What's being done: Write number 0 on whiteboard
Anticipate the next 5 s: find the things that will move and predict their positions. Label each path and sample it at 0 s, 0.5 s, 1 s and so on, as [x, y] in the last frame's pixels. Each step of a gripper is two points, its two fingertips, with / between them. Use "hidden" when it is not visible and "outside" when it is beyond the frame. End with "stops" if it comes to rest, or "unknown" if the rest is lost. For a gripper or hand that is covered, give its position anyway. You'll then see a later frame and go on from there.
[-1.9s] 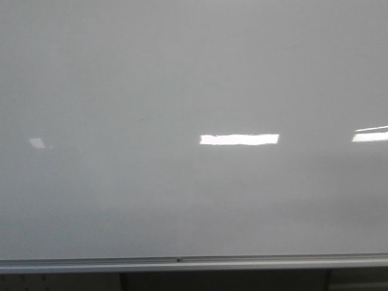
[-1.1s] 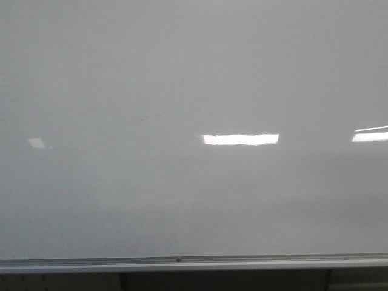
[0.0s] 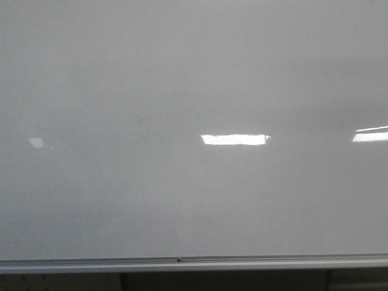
white marker wrapped in tape: hidden hidden hidden hidden hidden hidden hidden hidden [153, 89] [172, 102] [173, 102]
robot's left gripper: outside outside outside outside outside outside outside outside [137, 144]/[141, 143] [147, 174]/[150, 175] [147, 174]/[150, 175]
robot's right gripper: outside outside outside outside outside outside outside outside outside outside/[364, 24] outside/[233, 60]

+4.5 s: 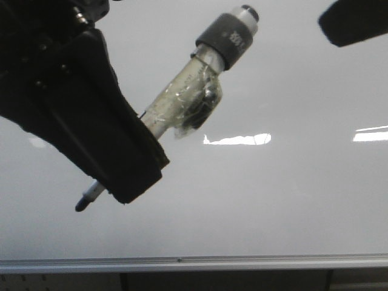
white marker wrapped in tape: [173, 102] [173, 102] [171, 102] [166, 108] [261, 156] [302, 76] [335, 7] [318, 7] [314, 6] [321, 21] [331, 29]
robot's left gripper: [147, 174]/[150, 175] [147, 174]/[150, 175] [147, 174]/[149, 175] [150, 167]/[158, 169] [151, 162]/[167, 166] [154, 163]/[162, 165] [157, 164]/[157, 164] stops
robot's right gripper: outside/[353, 22] [202, 4]/[227, 63] [193, 47]/[203, 66] [193, 46]/[204, 66] [242, 93]/[250, 106] [363, 22]/[375, 25] outside outside outside outside [324, 9]/[335, 10]

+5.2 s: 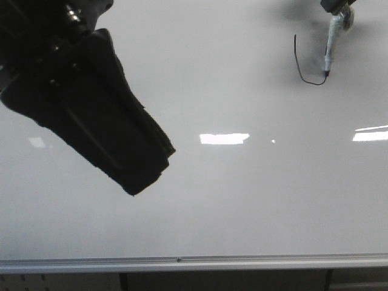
white marker wrapped in tape: [336, 27] [331, 11] [297, 8] [286, 8] [284, 11] [274, 24] [250, 20] [237, 28] [195, 53] hidden hidden
robot's left gripper: [157, 164]/[157, 164] [157, 164]/[157, 164] [157, 164]/[157, 164] [157, 164]/[157, 164] [172, 137]/[184, 138] [237, 63]/[270, 34] [252, 44]/[278, 14] [261, 33]/[269, 24] [223, 75]/[228, 73] [42, 68]/[49, 68] outside
robot's right gripper: [327, 2]/[338, 2] outside outside outside outside outside/[300, 1] outside outside outside outside outside

